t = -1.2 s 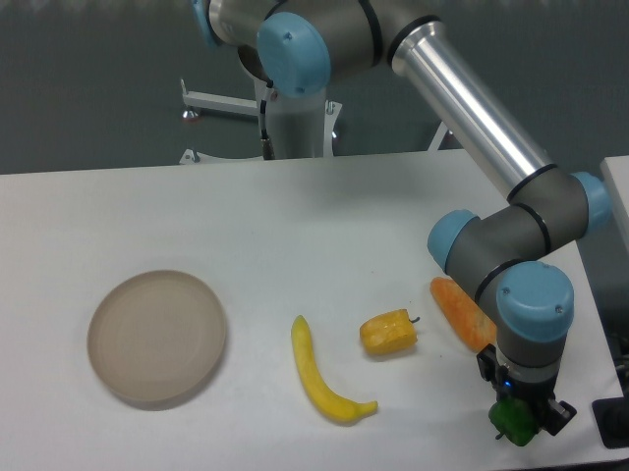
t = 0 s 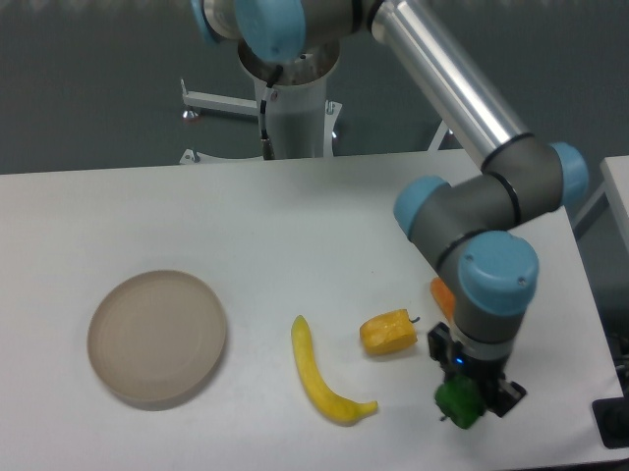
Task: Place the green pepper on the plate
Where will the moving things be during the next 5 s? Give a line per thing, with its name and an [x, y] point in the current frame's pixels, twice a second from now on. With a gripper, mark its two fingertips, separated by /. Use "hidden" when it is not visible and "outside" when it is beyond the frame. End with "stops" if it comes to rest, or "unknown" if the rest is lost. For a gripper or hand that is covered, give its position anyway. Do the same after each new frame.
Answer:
green pepper: [462, 399] [372, 383] [269, 368] [184, 352] [164, 336] [161, 328] [159, 324] stops
gripper: [480, 408]/[457, 388] [391, 387]/[368, 368] [281, 356]/[259, 338] [190, 354]/[167, 343] [179, 335]/[156, 325] [175, 326]/[153, 317] [172, 327]/[150, 317] [170, 327]/[148, 316] [176, 330]/[140, 311] [180, 329]/[133, 305] [251, 314]/[207, 286]

